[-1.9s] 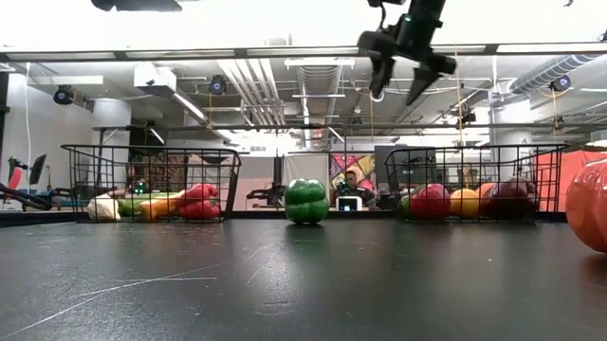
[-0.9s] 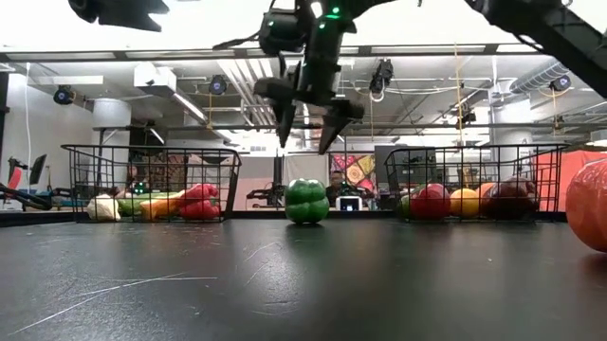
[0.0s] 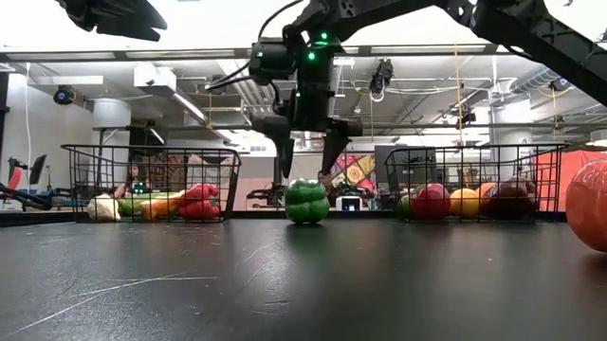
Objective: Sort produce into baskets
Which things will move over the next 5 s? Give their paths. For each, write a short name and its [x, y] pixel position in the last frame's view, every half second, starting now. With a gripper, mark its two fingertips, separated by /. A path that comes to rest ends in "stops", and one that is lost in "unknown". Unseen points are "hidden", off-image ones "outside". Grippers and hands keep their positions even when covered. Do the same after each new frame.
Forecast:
green bell pepper: [306, 201] [311, 201] [310, 195] [297, 158] [274, 66] hidden hidden hidden hidden [241, 0] [234, 0]
left gripper: [159, 38]/[166, 26] [159, 38]/[166, 26] [160, 43]/[164, 27] [166, 55]/[161, 26] [179, 45]/[161, 11] [189, 14]/[169, 0] [208, 0]/[190, 0] [232, 0]/[213, 0] [232, 0]/[213, 0] [229, 0]/[213, 0] [223, 0]/[212, 0]
right gripper: [286, 177]/[325, 174] [286, 196]/[327, 189] [287, 194]/[326, 185] [275, 152]/[315, 147] [264, 53]/[290, 67] [271, 0]/[273, 12] outside outside outside [261, 0]/[261, 0] outside

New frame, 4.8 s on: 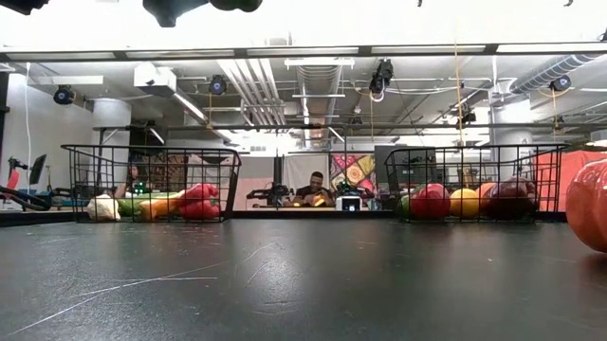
green bell pepper: [236, 0] [230, 0] [193, 41] [171, 119] [165, 157] [153, 178] [142, 198] stops
left gripper: [225, 0]/[213, 0] [219, 0]/[209, 0] [194, 46]/[205, 27] [167, 122]/[182, 122] [167, 152]/[177, 153] [174, 129]/[187, 126] [182, 107]/[198, 99] [203, 67]/[210, 45] [229, 67]/[236, 42] [285, 52]/[292, 31] [337, 68]/[347, 51]
right gripper: outside outside [289, 0]/[285, 13] [292, 0]/[289, 18] [293, 3]/[292, 25] [296, 17]/[306, 42] [300, 30]/[320, 60] [449, 112]/[456, 104] outside outside outside

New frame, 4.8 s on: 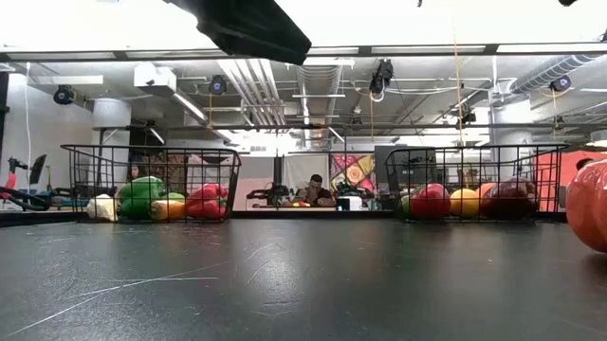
small orange pumpkin: [599, 205] [599, 205] [599, 205] [599, 205] [602, 202] [587, 204] [576, 205] stops
left gripper: [302, 63]/[310, 45] [389, 76]/[402, 60] [517, 108]/[544, 100] [558, 168]/[580, 163] [567, 209]/[584, 200] [507, 236]/[525, 235] [472, 227]/[490, 230] [485, 208]/[503, 211] [501, 196]/[519, 199] [502, 212]/[518, 204] [502, 216]/[514, 205]

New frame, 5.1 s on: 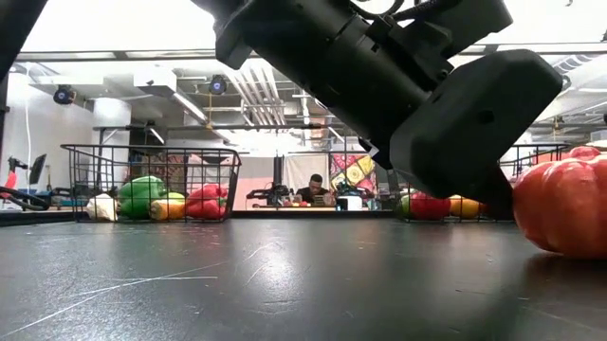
small orange pumpkin: [572, 206] [561, 179] [525, 78] [408, 0] hidden hidden hidden hidden hidden hidden [181, 92]
left gripper: [502, 217]/[513, 206] [484, 182]/[496, 180] [370, 93]/[381, 87] [185, 14]/[194, 0] [202, 7]/[198, 0] [218, 0]/[201, 0] [253, 0]/[238, 0] [266, 0]/[250, 0] [259, 0]/[245, 0] [230, 0]/[222, 0] [184, 50]/[200, 49]

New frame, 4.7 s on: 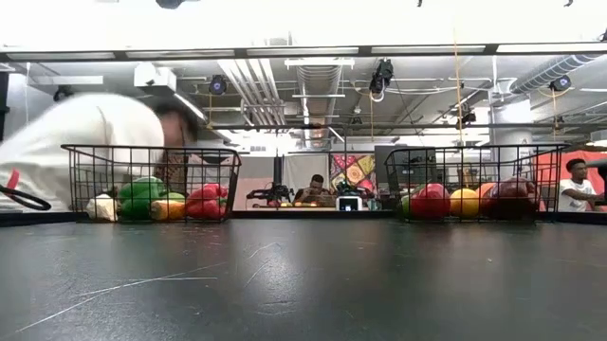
small orange pumpkin: hidden [181, 92] [182, 139] [183, 186] [195, 191] [200, 193] stops
left gripper: [213, 0]/[209, 0] [165, 83]/[194, 81] [173, 115]/[199, 115] [180, 146]/[203, 149] [192, 81]/[211, 59] [220, 22]/[219, 9] [217, 19]/[210, 0] [175, 37]/[169, 4] [158, 63]/[152, 35] [162, 89]/[158, 68] [164, 102]/[162, 87]
right gripper: outside outside outside outside outside outside [335, 0]/[328, 29] [393, 0]/[377, 28] [457, 0]/[435, 31] [497, 0]/[469, 18] [509, 0]/[484, 13]

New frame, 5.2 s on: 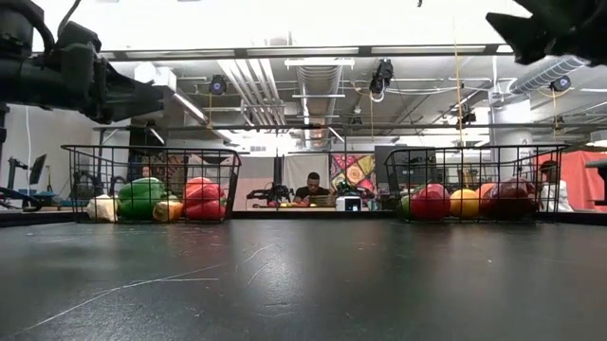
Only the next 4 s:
right gripper: [507, 0]/[487, 16] [505, 14]/[480, 38] [502, 28]/[474, 59] [501, 37]/[470, 72] stops

